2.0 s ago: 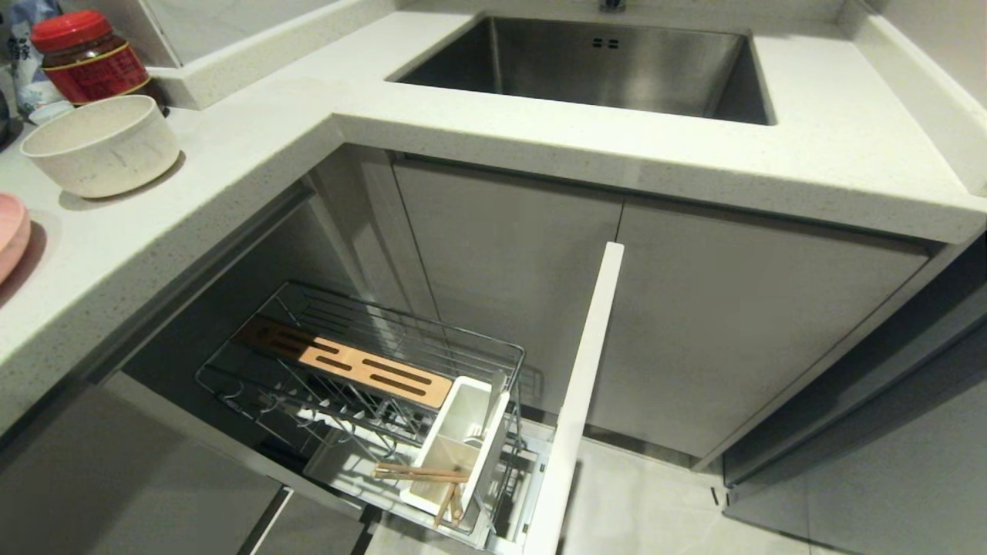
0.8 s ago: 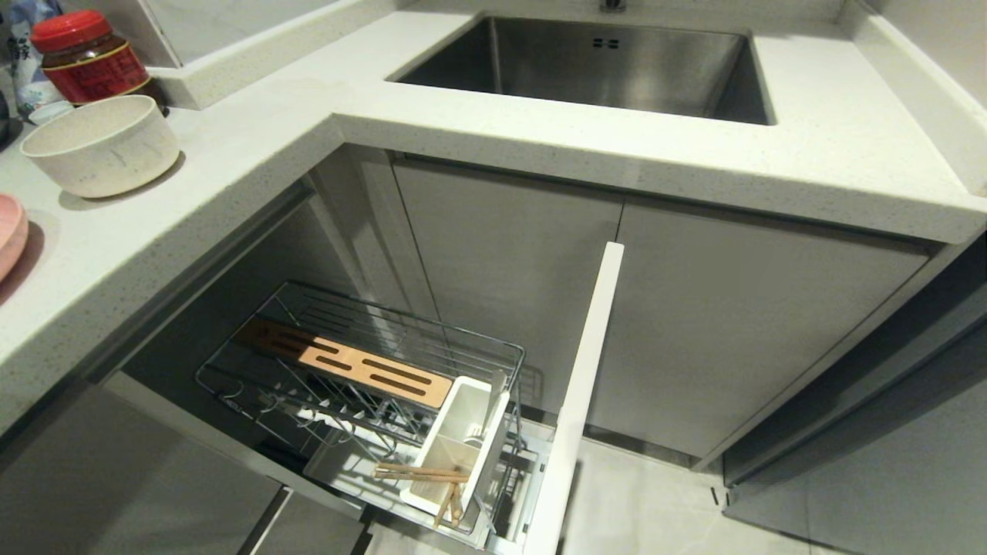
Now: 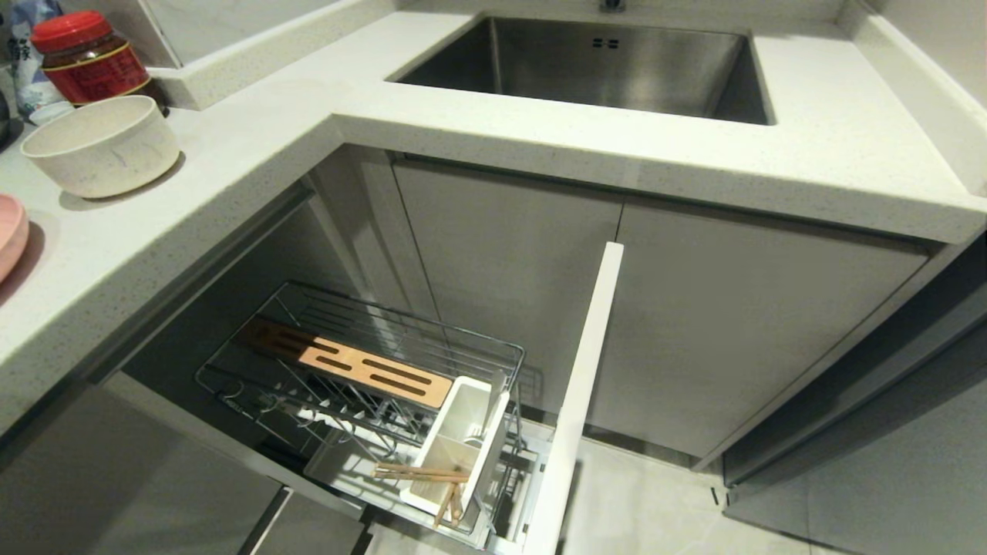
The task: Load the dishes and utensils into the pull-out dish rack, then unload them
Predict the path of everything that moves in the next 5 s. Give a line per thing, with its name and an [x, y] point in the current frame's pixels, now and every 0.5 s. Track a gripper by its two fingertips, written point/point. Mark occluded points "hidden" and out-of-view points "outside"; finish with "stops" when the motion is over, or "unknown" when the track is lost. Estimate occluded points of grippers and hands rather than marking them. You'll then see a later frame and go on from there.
metal fork: hidden hidden hidden hidden hidden hidden [329, 410] [394, 438] [422, 441] [430, 438] [435, 437]
robot's left gripper: outside outside outside outside [79, 100]/[77, 93] [318, 333]/[322, 331] [388, 415]/[392, 414] [423, 446]/[427, 445] [450, 438]/[454, 438] [459, 431]/[461, 430] [464, 426]/[467, 425]

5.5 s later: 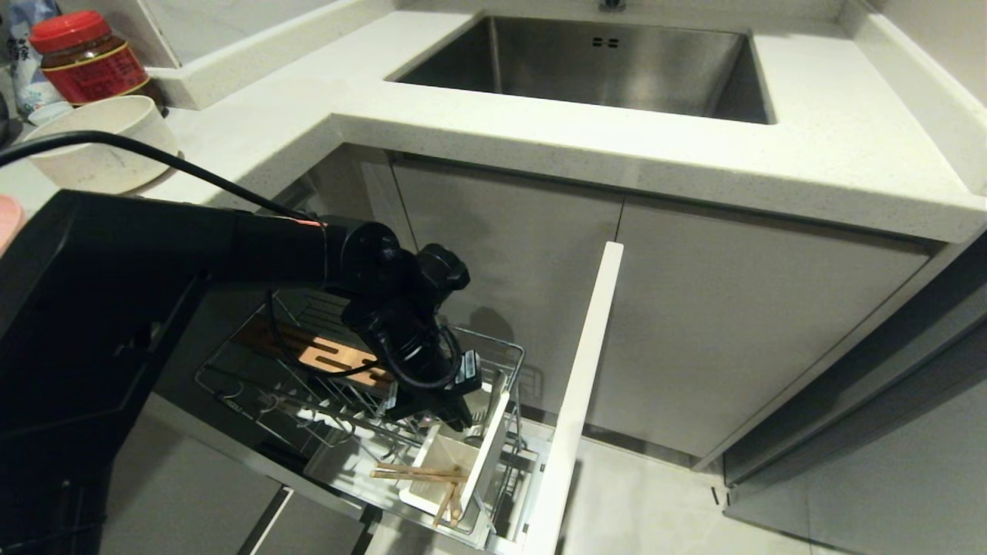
robot's left gripper: [464, 426]/[467, 425] [445, 432]/[485, 417] [429, 420]/[492, 396] [408, 371]/[451, 353] [325, 272]/[326, 272] [7, 64]/[9, 63] outside outside/[88, 35] [82, 123]/[175, 82] [101, 136]/[195, 96] [126, 134]/[182, 110]

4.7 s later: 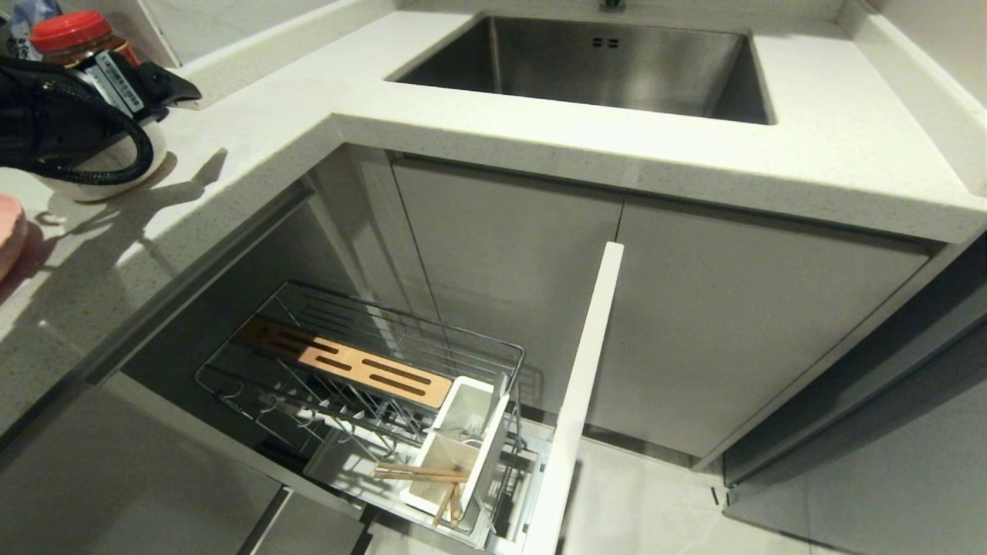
white bowl: [89, 151] [101, 145] [72, 123] [40, 100] [8, 77] [164, 99] [306, 163] [363, 239] [378, 289] [391, 297] [404, 306]
robot's left gripper: [103, 138]/[198, 98] [136, 132]/[177, 115] [134, 109]/[136, 108] outside outside outside [299, 100]/[299, 98] [349, 188]/[349, 186] [364, 254]/[365, 253] [368, 262]/[368, 261] [387, 272]/[387, 271]

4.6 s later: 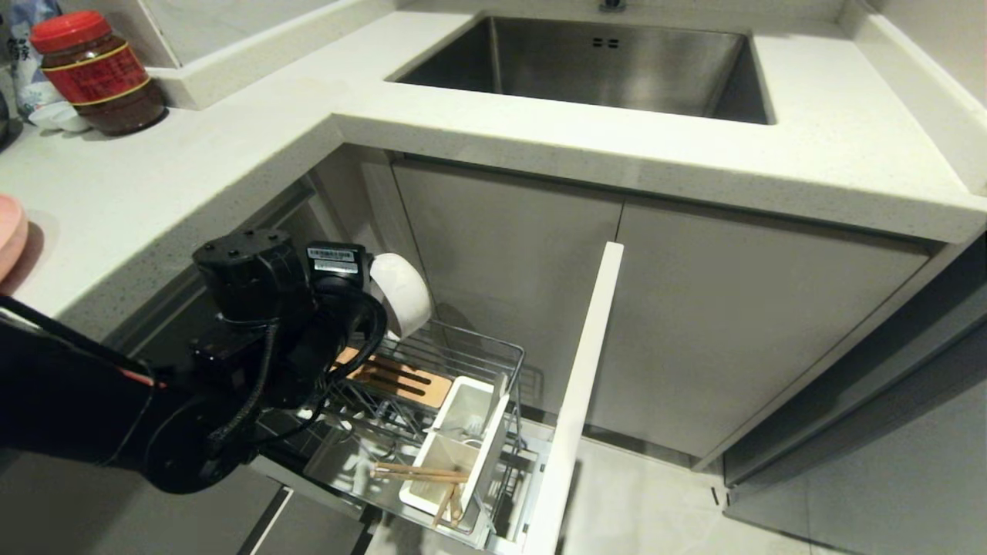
white bowl: [393, 296] [406, 309] [412, 318] [416, 325] [418, 330] [408, 333] stops
robot's left gripper: [371, 260]/[371, 259] [389, 275]/[389, 273] [390, 282]/[390, 280] [396, 297]/[396, 296] [398, 301]/[398, 300] [394, 318]/[393, 280] [370, 335]/[376, 279] [331, 267]/[331, 265] [200, 80]/[201, 79] outside outside

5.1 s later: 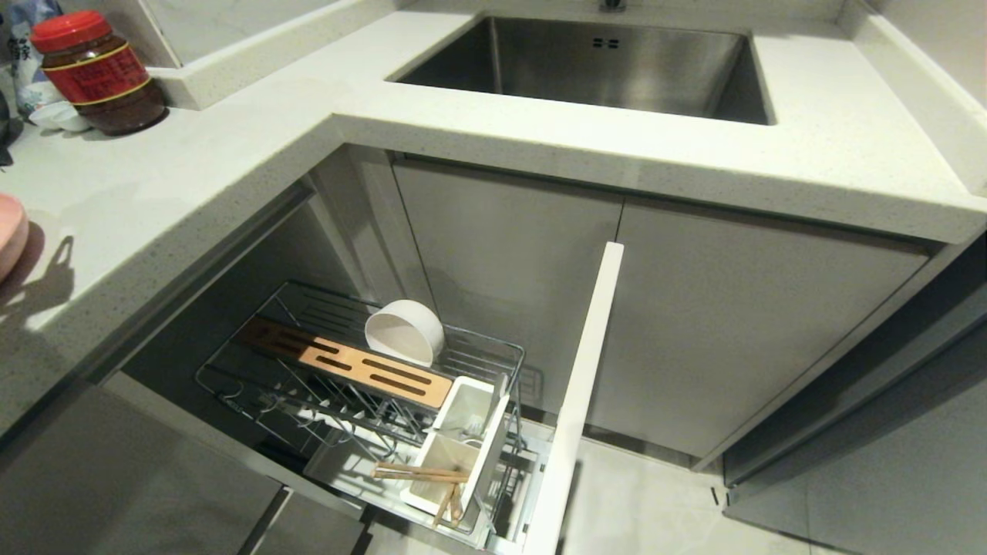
pink plate: [3, 239] [3, 239] [3, 239] [3, 237] [3, 231] hidden hidden [38, 80] [147, 98] [231, 241] [298, 329]
robot's left gripper: outside outside/[51, 196] outside/[78, 207] outside/[69, 215] [4, 222]/[14, 221] outside outside outside outside [151, 120]/[151, 115] [237, 221]/[238, 218]

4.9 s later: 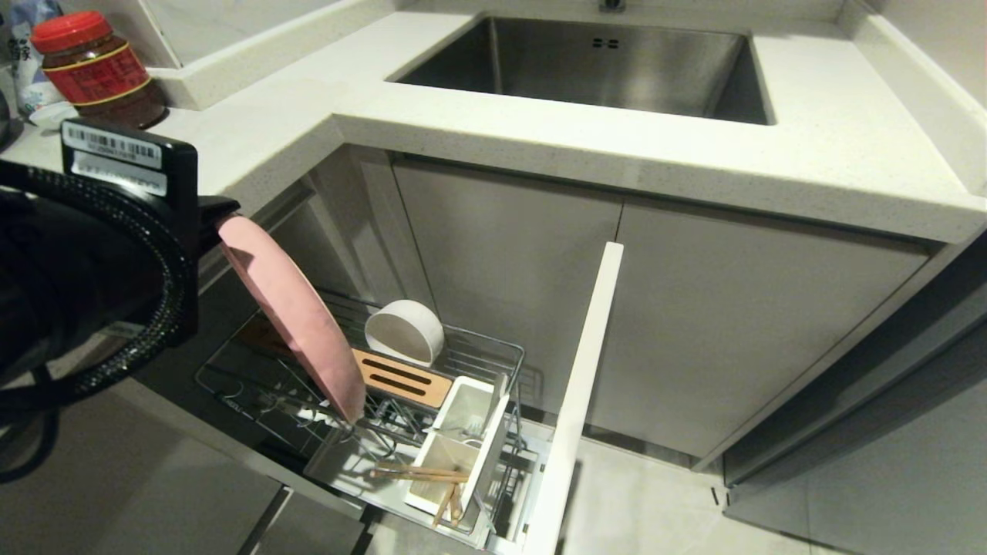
pink plate: [291, 318] [327, 375] [333, 375] [339, 370] [344, 367] [350, 368] [355, 371] [363, 380] [371, 396] stops
robot's left gripper: [228, 209]/[229, 205] [282, 294]/[282, 291] [278, 306]/[279, 303] [274, 293]/[274, 290] [284, 292]/[284, 290] [305, 306]/[305, 304] [306, 310]/[306, 308] [311, 321]/[311, 319] [322, 346]/[322, 344] [323, 353]/[324, 351] [315, 358]/[316, 352]

